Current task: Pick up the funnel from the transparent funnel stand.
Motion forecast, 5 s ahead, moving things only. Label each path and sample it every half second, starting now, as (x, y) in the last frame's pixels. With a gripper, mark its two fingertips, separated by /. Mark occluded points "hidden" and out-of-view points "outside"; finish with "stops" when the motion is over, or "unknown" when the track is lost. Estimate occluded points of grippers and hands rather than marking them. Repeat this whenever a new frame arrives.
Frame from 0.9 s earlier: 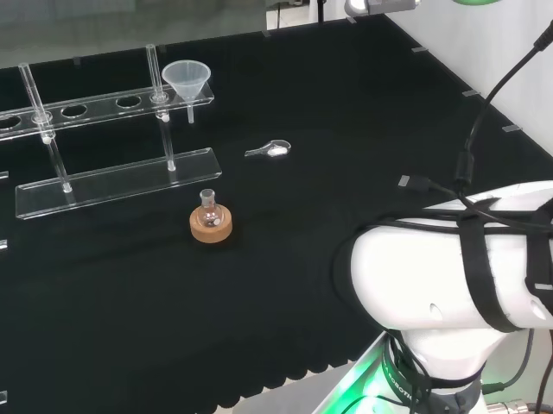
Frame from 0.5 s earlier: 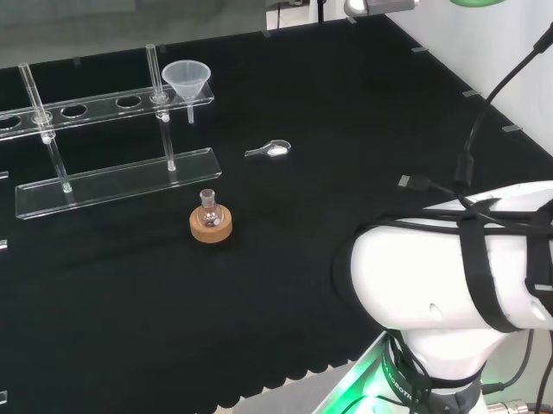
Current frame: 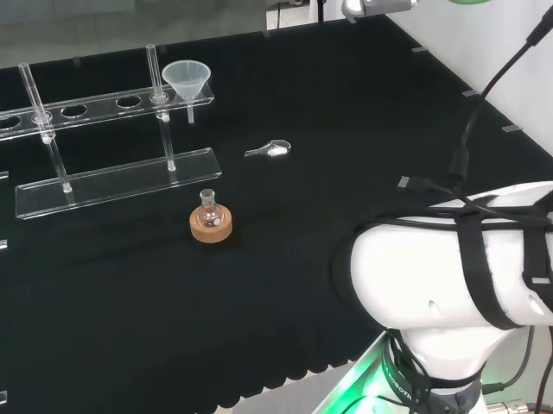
robot gripper: outside outside outside (220, 23)/(224, 11) (189, 44)/(194, 29) (182, 63)/(184, 46) (175, 82)/(175, 63) (173, 89)/(173, 68) (169, 94)/(170, 73) (168, 100)/(169, 78) (172, 101)/(172, 83)

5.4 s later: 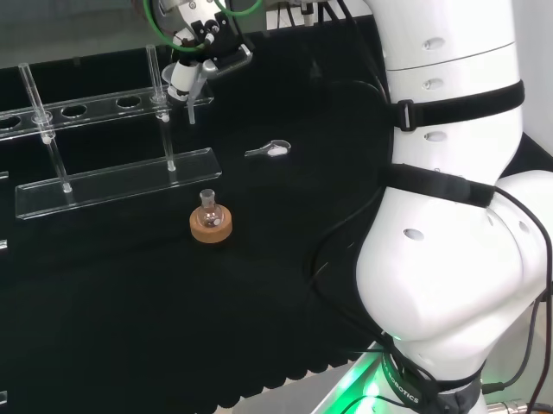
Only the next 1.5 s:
translucent plastic funnel: (186, 85) (184, 77) (181, 68) (178, 55)
robot gripper: (175, 103)/(175, 88) (175, 95)/(175, 84) (175, 85)/(175, 77) (171, 71)/(171, 63)

